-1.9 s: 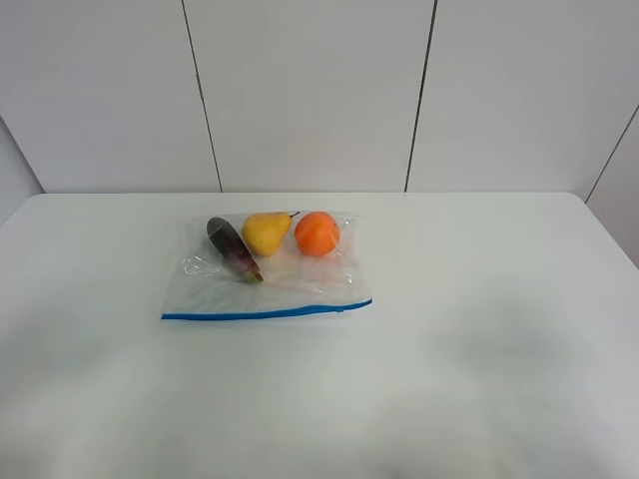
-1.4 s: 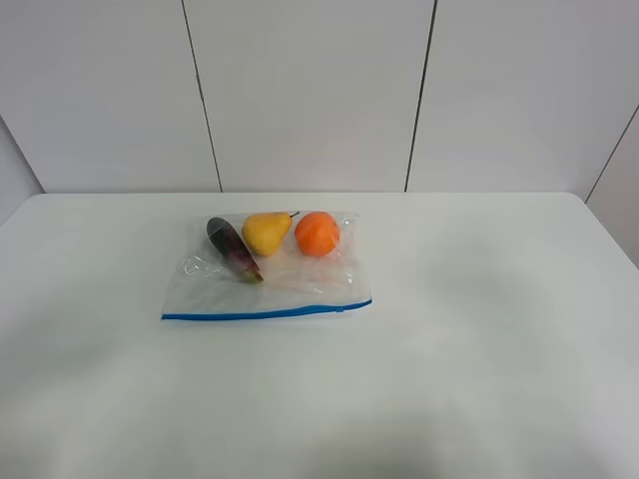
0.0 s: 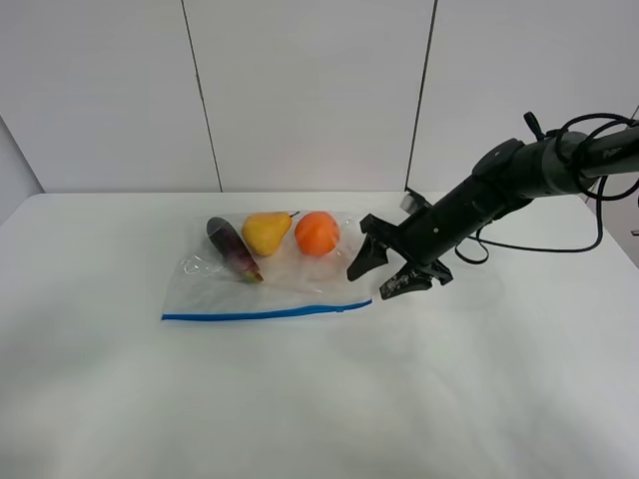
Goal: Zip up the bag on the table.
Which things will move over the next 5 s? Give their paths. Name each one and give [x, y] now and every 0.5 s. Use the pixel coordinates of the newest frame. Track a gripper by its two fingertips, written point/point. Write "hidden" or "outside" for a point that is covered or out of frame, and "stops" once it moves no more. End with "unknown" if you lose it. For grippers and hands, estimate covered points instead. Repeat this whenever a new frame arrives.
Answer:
clear zip bag of produce with blue zipper: [267, 268] [267, 268] [267, 268] [267, 268] [267, 267] [267, 267] [267, 266] [266, 254] [265, 229] stops
right gripper: [349, 279]/[381, 297] [348, 289]/[378, 307] [347, 297]/[371, 313] [349, 303]/[360, 311] [352, 302]/[358, 307] [352, 299]/[358, 303] [352, 297]/[357, 300] [345, 270]/[349, 274] [332, 218]/[336, 222] stops

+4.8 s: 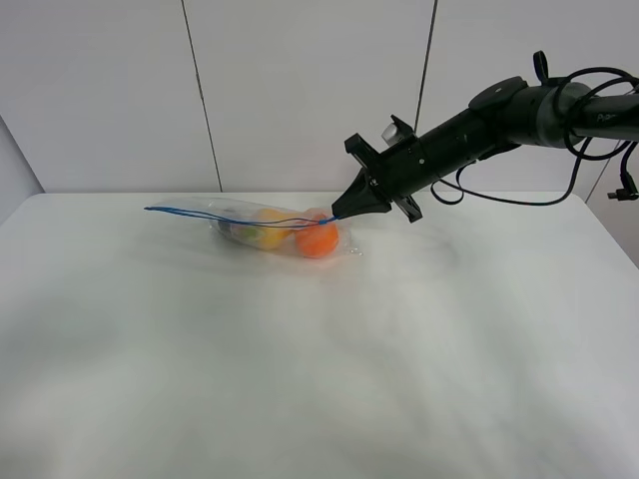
left gripper: outside outside outside [209, 204]/[177, 150] [309, 236]/[273, 182] [331, 244]/[296, 195] [332, 242]/[300, 198] [330, 237]/[308, 206] [327, 231]/[315, 214] [324, 226]/[320, 220] [324, 226]/[320, 221]

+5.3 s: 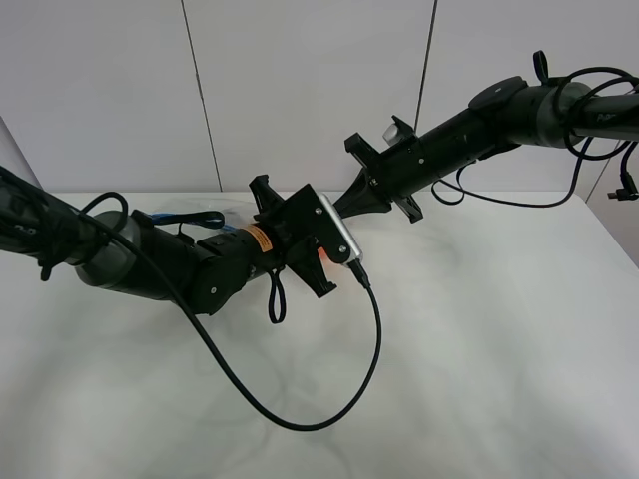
left gripper: [324, 226]/[321, 222] [310, 217]/[306, 213] [293, 207]/[289, 203] [257, 193]/[253, 189] [208, 181]/[204, 177] [173, 178]/[169, 174] [162, 179]/[158, 175] [157, 187]/[153, 183] [147, 201]/[139, 195] [128, 205]/[110, 200] [136, 216]/[80, 221]

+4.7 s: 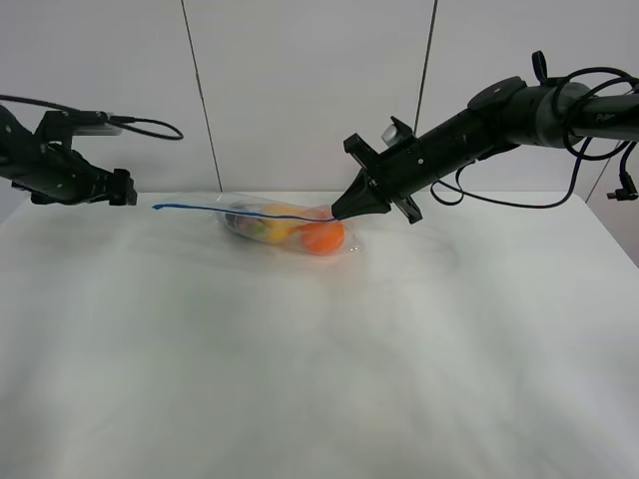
clear zip bag of produce with blue zipper: [274, 224] [274, 224] [274, 224] [274, 225] [274, 225] [273, 227] [260, 263] [260, 271] stops
left gripper: [135, 204]/[110, 202] [131, 223]/[69, 230] [117, 244]/[49, 252] [92, 295]/[27, 299] [25, 428]/[2, 430] outside outside outside outside outside outside
right gripper: [332, 215]/[335, 220] [332, 215]/[335, 220] [332, 215]/[335, 220] [332, 216]/[335, 221] [332, 216]/[335, 221] [332, 215]/[338, 221] [326, 212]/[371, 238] [415, 205]/[472, 198] [474, 214]/[539, 210] [524, 239]/[599, 237] [581, 321]/[635, 321]

